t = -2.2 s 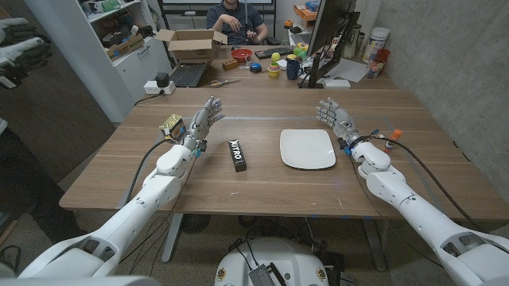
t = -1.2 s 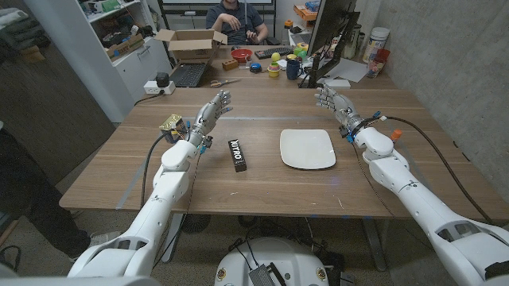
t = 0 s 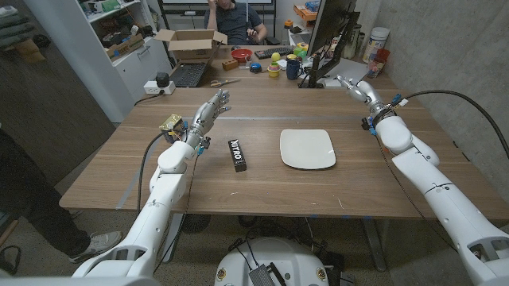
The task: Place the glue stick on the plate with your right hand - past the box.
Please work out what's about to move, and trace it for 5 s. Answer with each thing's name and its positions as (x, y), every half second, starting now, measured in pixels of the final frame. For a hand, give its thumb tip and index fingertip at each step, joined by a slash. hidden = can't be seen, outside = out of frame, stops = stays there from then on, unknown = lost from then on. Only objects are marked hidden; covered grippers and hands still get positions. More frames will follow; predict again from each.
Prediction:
right robot hand: (337, 76)/(334, 78) (346, 75)/(352, 76) (354, 76)/(365, 74) (363, 79)/(380, 70) (372, 87)/(392, 77) (381, 94)/(405, 84) (388, 101)/(414, 91) (386, 107)/(411, 98) (383, 112)/(407, 104) (380, 118)/(404, 110) (378, 122)/(401, 116)

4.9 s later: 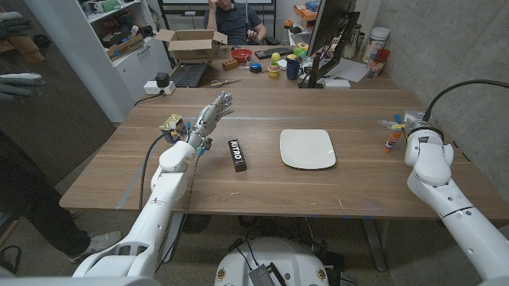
right robot hand: (378, 122)/(402, 115) (376, 126)/(400, 120) (376, 130)/(398, 124) (376, 133)/(398, 126) (377, 137)/(397, 129) (380, 138)/(395, 132) (384, 139)/(393, 134) (386, 140)/(392, 135) stops

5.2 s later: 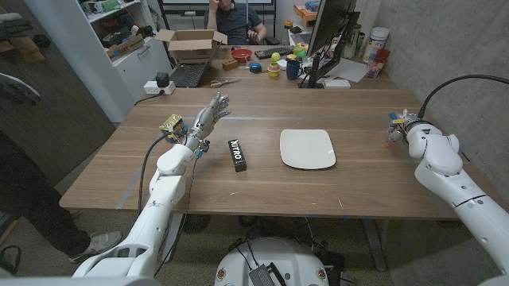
orange glue stick: (394, 135) (392, 129) (391, 124) (388, 121) (382, 120) (376, 120) (367, 120) (359, 119) (350, 120) (342, 121) (335, 123)
right robot hand: (388, 141)/(391, 132) (387, 135)/(389, 126) (386, 131)/(387, 121) (383, 128)/(384, 118) (378, 127)/(377, 117) (372, 126)/(370, 117) (363, 127)/(361, 117) (355, 127)/(352, 117) (347, 128)/(343, 118) (339, 129)/(335, 120) (332, 131)/(329, 122)

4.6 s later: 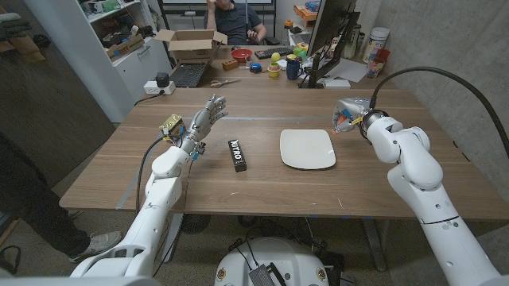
orange glue stick: (340, 122) (334, 124) (326, 126) (319, 128) (313, 131) (309, 133) (305, 135) (302, 138) (302, 140) stops
right robot hand: (336, 130)/(333, 121) (330, 132)/(328, 122) (322, 134)/(320, 125) (315, 136)/(314, 127) (310, 138)/(308, 130) (306, 140)/(303, 131) (303, 142)/(299, 134) (300, 144)/(297, 136) (301, 145)/(297, 138) stops

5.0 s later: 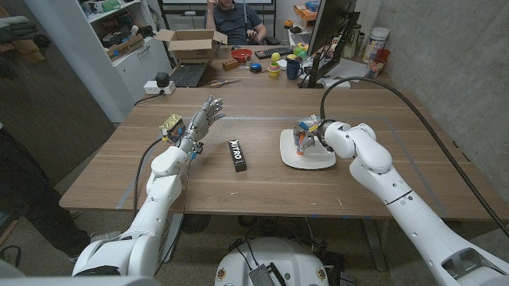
right robot hand: (301, 146)/(297, 141) (300, 145)/(296, 140) (300, 145)/(295, 140) (300, 145)/(294, 140) (300, 144)/(293, 141) (299, 144)/(290, 139) (298, 144)/(289, 137) (297, 142)/(288, 134) (296, 139)/(288, 130) (294, 137)/(288, 126) (294, 133)/(290, 120)

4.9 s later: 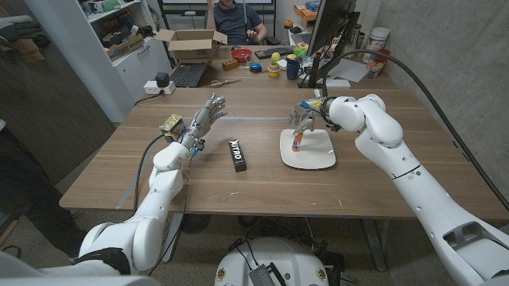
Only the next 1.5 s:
right robot hand: (293, 134)/(289, 121) (296, 128)/(291, 117) (297, 125)/(293, 112) (299, 119)/(295, 106)

